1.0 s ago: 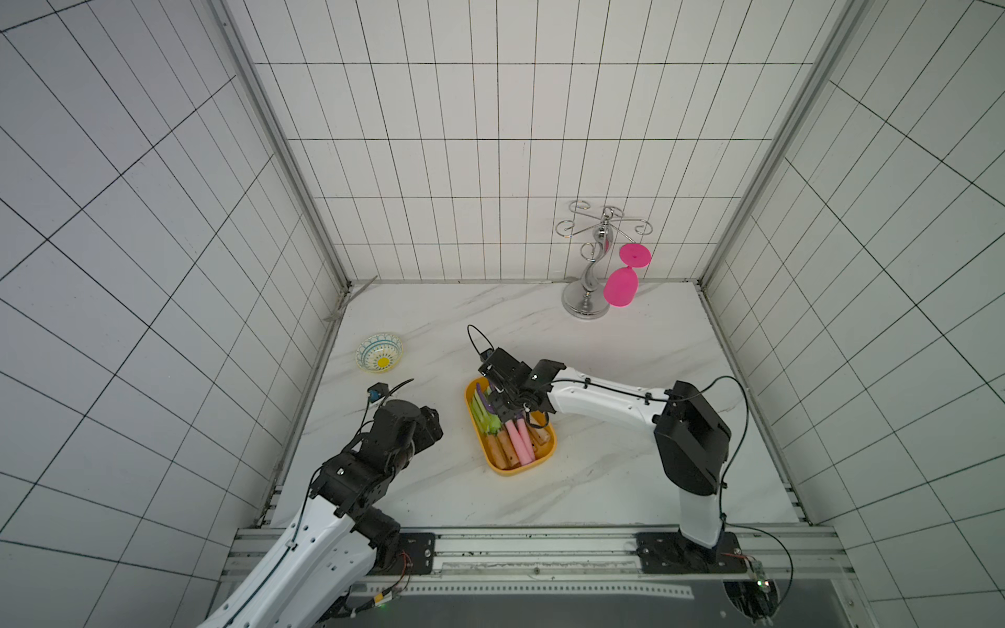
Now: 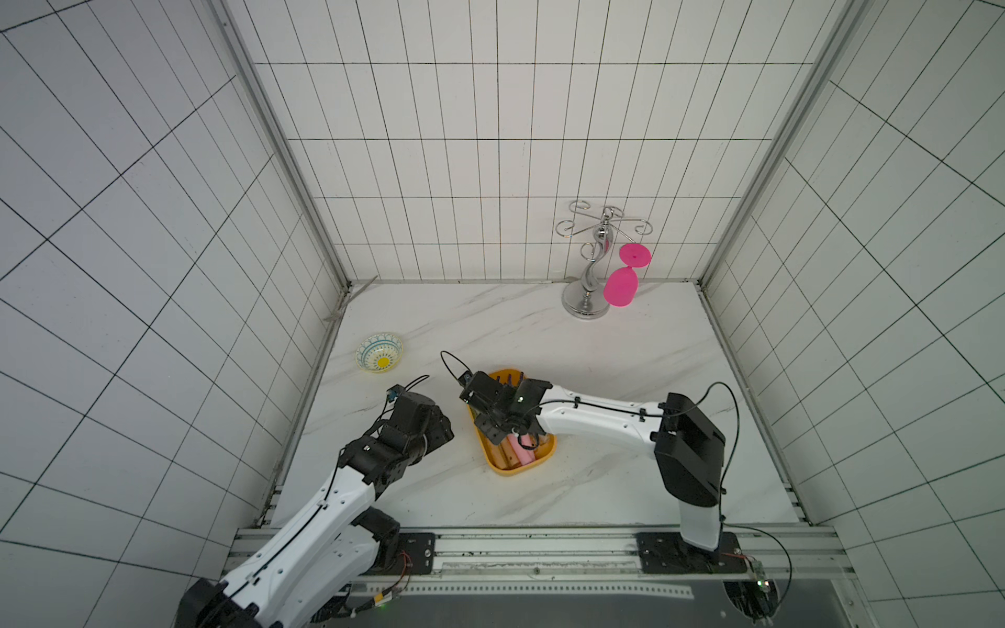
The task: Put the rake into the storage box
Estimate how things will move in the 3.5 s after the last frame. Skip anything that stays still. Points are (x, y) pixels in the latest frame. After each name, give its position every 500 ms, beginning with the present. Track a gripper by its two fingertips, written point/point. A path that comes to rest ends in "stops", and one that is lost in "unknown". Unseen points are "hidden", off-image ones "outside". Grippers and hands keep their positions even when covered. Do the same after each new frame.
orange storage box: (510, 422) (514, 420) (526, 412) (534, 406) stops
purple rake with pink handle: (515, 424) (519, 421) (530, 414) (538, 409) stops
robot's left gripper: (422, 438)/(448, 422) (450, 440)/(472, 428) (473, 423)/(494, 412) (482, 404)/(503, 394) (477, 402)/(499, 392) (406, 347)/(445, 337) (368, 374)/(403, 362) (376, 358)/(412, 350)
robot's right gripper: (488, 420)/(500, 408) (550, 377)/(569, 372) (562, 412)/(580, 412) (566, 405)/(584, 408) (567, 385)/(585, 388) (652, 338)/(694, 345) (661, 362)/(700, 370) (657, 356)/(694, 362)

